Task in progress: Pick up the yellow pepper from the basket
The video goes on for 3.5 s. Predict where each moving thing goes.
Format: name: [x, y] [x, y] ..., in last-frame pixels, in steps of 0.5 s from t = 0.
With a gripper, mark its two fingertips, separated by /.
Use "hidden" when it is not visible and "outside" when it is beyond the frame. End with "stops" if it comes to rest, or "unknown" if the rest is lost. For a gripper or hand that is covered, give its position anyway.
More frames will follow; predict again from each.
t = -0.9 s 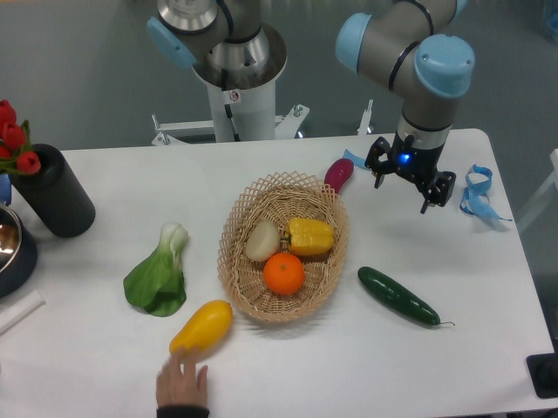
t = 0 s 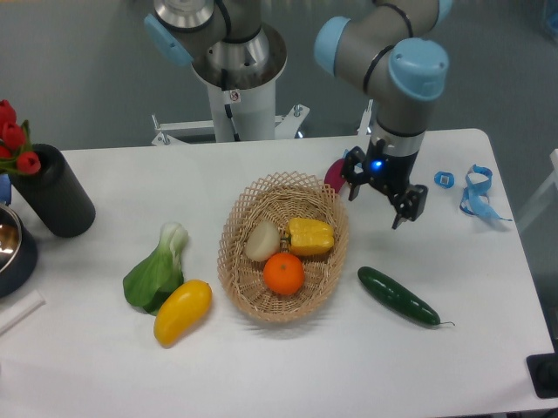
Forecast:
yellow bell pepper: [310, 237] [310, 237] [310, 237] [310, 237] [308, 233] [307, 232] [312, 231] [340, 222]
gripper: [401, 221]/[359, 197] [348, 253]/[321, 218] [331, 258]/[309, 220] [318, 245]/[299, 208] [312, 249]/[294, 211] [303, 246]/[289, 214] [316, 241]/[307, 226] [339, 233]/[327, 219]

